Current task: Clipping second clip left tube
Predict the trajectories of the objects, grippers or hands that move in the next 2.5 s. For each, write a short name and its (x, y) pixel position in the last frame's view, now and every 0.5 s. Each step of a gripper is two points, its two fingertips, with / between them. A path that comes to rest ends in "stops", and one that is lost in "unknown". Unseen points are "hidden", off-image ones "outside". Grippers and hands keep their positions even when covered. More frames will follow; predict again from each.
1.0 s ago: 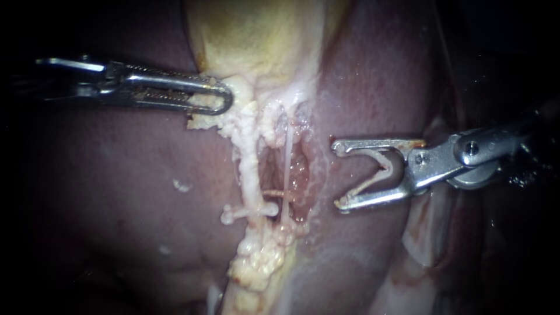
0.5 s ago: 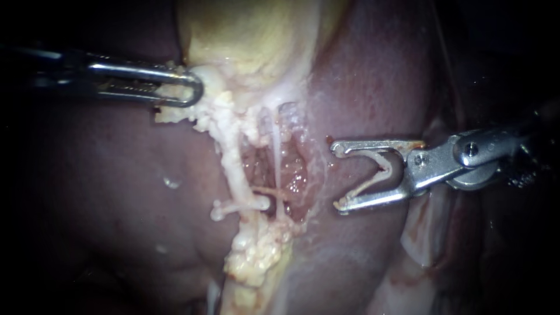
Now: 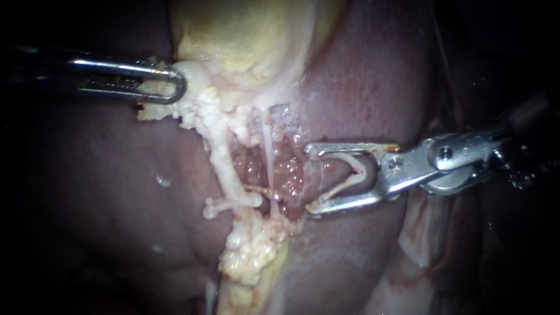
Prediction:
open white surgical clip: (339, 175) (292, 189) (263, 196) (248, 207) (236, 218) (225, 230)
closed white surgical clip: (232, 205) (234, 205) (233, 205) (230, 213) (227, 222) (225, 232)
right gripper: (305, 150)/(308, 211) (261, 165)/(261, 223) (234, 175)/(233, 231) (218, 189)/(218, 239) (204, 204)/(205, 247) (191, 219)/(193, 255)

